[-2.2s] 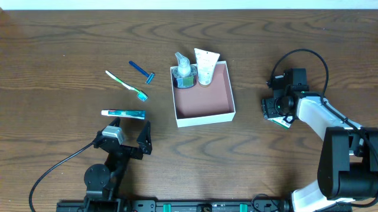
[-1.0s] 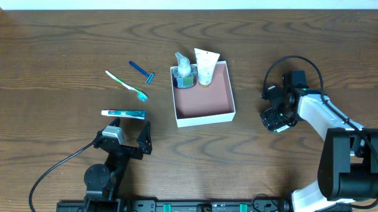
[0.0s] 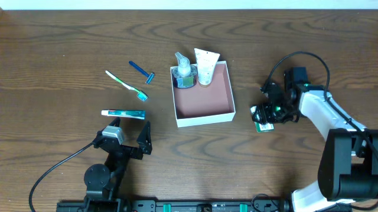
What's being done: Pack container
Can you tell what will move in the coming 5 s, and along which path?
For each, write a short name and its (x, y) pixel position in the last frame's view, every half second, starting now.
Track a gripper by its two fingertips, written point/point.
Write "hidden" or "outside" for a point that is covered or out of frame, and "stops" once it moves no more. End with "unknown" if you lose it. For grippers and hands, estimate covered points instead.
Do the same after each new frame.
green and white soap packet: (262, 118) (238, 103) (213, 88) (202, 89) (194, 93) (187, 98) stops
robot's right gripper: (255, 119)/(266, 118) (256, 92)/(267, 89) (208, 85)/(219, 79) (189, 91)/(201, 88) (182, 97)/(195, 95) (180, 98)/(194, 95) (178, 98)/(195, 94) (177, 86)/(198, 80) (241, 93)/(267, 93) (247, 108)/(268, 111) (239, 111)/(259, 113)

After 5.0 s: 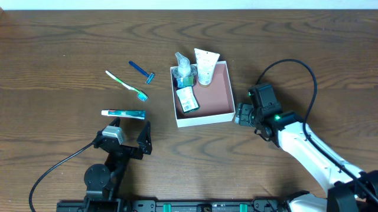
robot's left gripper: (120, 118)/(148, 122) (120, 118)/(148, 122) (120, 118)/(148, 122) (120, 118)/(148, 122) (120, 118)/(148, 122) (120, 118)/(148, 122) (121, 116)/(149, 121) (112, 85)/(144, 81) (114, 93)/(140, 81) (109, 106)/(129, 85) (111, 120)/(126, 97)
robot's right gripper: (239, 111)/(259, 113) (234, 109)/(253, 112) (232, 110)/(251, 113) (241, 108)/(265, 112) (293, 76)/(320, 89) (302, 78)/(329, 91) stops

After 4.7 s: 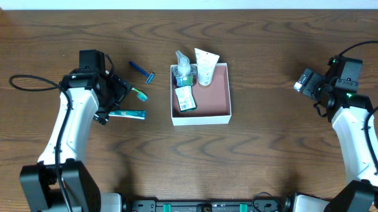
teal and red toothpaste tube: (123, 114) (123, 114) (124, 114) (124, 116) (126, 115) (140, 94) hidden hidden hidden (203, 102) (203, 102)
robot's left gripper: (107, 113)/(124, 89) (114, 125)/(128, 103) (118, 122)/(129, 106) (122, 117)/(126, 112) (124, 115)/(127, 112) (139, 89)/(144, 88) (198, 90)/(203, 92) (215, 91)/(223, 94) (211, 87)/(228, 93) (146, 67)/(167, 64) (116, 74)/(130, 63)

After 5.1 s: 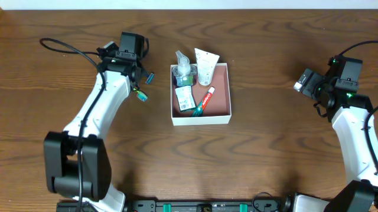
green and white toothbrush: (127, 86) (127, 86) (127, 86) (127, 86) (127, 87) (126, 89) (125, 92) (124, 96) stops
robot's left gripper: (117, 78)/(130, 67) (119, 89)/(129, 78) (116, 89)/(126, 78) (118, 89)/(128, 80) (119, 92)/(129, 83) (123, 98)/(130, 92) (126, 96)/(127, 95) (126, 101)/(126, 101) (123, 90)/(125, 89) (116, 89)/(124, 85) (119, 97)/(127, 93)

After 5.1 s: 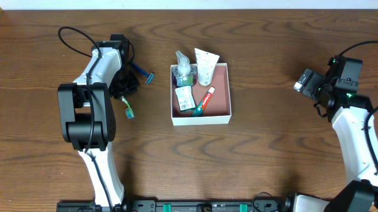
green and white toothbrush: (123, 97) (126, 94) (127, 96) (135, 86) (160, 72) (200, 83) (221, 91) (217, 94) (213, 97) stops
robot's left gripper: (119, 97)/(127, 93) (123, 94)/(127, 92) (126, 93)/(127, 92) (131, 86)/(132, 86) (167, 60)/(167, 60) (220, 73)/(220, 73) (220, 81)/(220, 81) (212, 81)/(224, 83) (209, 74)/(222, 76) (139, 39)/(157, 34) (137, 52)/(152, 48)

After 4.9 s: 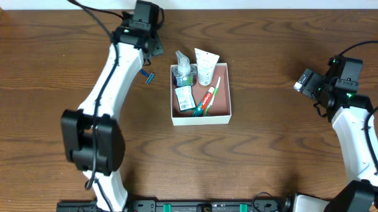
blue razor: (142, 72) (142, 72) (142, 72) (142, 72) (141, 73) (141, 75) (140, 83) stops
robot's left gripper: (135, 49)/(150, 44) (135, 60)/(148, 54) (139, 73)/(150, 67) (139, 75)/(151, 69) (142, 78)/(151, 73) (143, 78)/(149, 75) (142, 85)/(146, 83) (135, 77)/(140, 75) (134, 70)/(142, 68) (125, 74)/(133, 73) (129, 77)/(137, 75)

